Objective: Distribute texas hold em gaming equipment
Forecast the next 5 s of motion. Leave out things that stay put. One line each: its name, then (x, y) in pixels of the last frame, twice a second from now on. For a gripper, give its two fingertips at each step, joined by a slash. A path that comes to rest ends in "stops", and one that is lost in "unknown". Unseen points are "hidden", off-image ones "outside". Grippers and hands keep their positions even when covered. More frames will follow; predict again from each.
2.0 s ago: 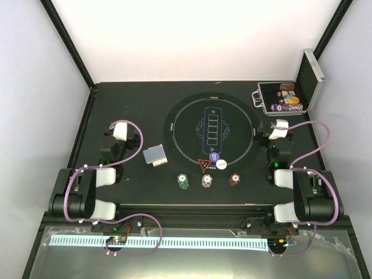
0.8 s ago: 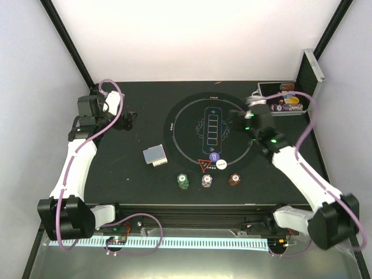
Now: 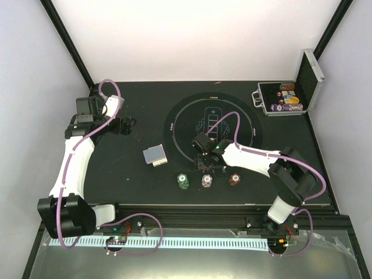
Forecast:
red triangular all-in marker: (204, 164) hidden hidden hidden hidden (175, 130) stops
blue small blind button: hidden hidden hidden (214, 155) (214, 155) (214, 155) hidden hidden hidden hidden (216, 111)
right gripper: (198, 169)/(210, 167) (200, 168)/(208, 165) (195, 163)/(202, 160) (181, 148)/(189, 144) (175, 137)/(183, 134) (198, 147)/(208, 145) (209, 160)/(220, 156) (209, 157)/(219, 154) (208, 135)/(217, 133) (206, 116)/(216, 114) (207, 110)/(219, 109)

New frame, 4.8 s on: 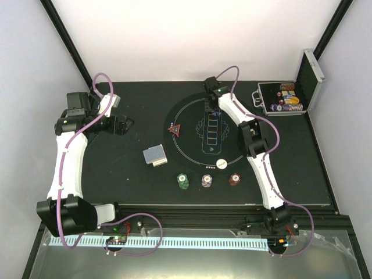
white dealer button: (221, 164) (221, 164) (221, 164) (221, 164) (221, 164) (221, 164) hidden hidden (238, 163) hidden hidden
right gripper: (206, 109)/(219, 108) (209, 113)/(220, 111) (211, 117)/(220, 116) (208, 108)/(219, 107) (206, 139)/(216, 136) (215, 165)/(227, 162) (215, 167)/(225, 163) (221, 164)/(231, 161) (218, 159)/(229, 156) (178, 178)/(189, 173) (175, 186)/(187, 178)

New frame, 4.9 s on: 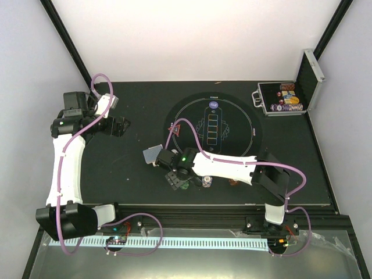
small stack of green chips: (183, 178) hidden hidden hidden hidden hidden hidden (179, 141) stops
right gripper: (175, 186)/(187, 178) (177, 185)/(187, 178) (178, 184)/(188, 178) (178, 176)/(187, 170) (177, 166)/(185, 160) (176, 152)/(185, 146) (175, 144)/(184, 139) (174, 143)/(185, 138) (175, 151)/(186, 145) (176, 165)/(187, 159) (178, 179)/(188, 173)

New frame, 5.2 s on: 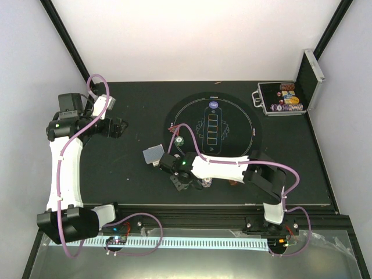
right gripper: (178, 186)/(188, 180) (178, 185)/(188, 179) (178, 185)/(188, 179) (178, 185)/(188, 179) (178, 185)/(188, 179) (178, 185)/(188, 179) (180, 177)/(189, 170) (193, 142)/(202, 138) (198, 130)/(208, 127) (203, 118)/(214, 116) (202, 116)/(214, 113)

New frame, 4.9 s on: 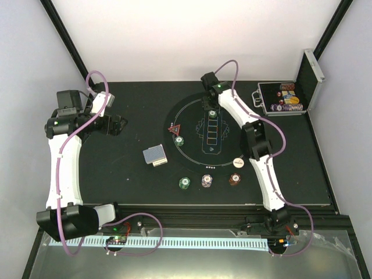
small stack of green chips: (185, 183) (185, 183) hidden hidden hidden hidden hidden hidden (224, 160) hidden hidden
right gripper: (205, 109)/(217, 106) (181, 168)/(193, 163) (176, 188)/(189, 180) (177, 189)/(189, 181) (179, 187)/(188, 180) (180, 185)/(189, 179) (204, 167)/(214, 162) (217, 161)/(227, 157) (218, 161)/(229, 158) (201, 175)/(213, 169) (199, 185)/(211, 179)

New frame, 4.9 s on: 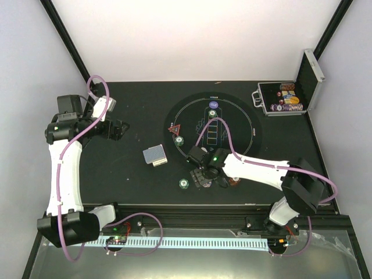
small stack of purple chips: (207, 179) hidden hidden hidden hidden hidden (185, 131) stops
right gripper: (198, 185)/(211, 178) (202, 185)/(212, 179) (201, 181)/(210, 175) (189, 152)/(199, 148) (181, 132)/(191, 128) (181, 132)/(190, 128) (179, 128)/(190, 123) (196, 168)/(207, 162) (199, 182)/(211, 175) (201, 185)/(212, 179) (202, 185)/(212, 180)

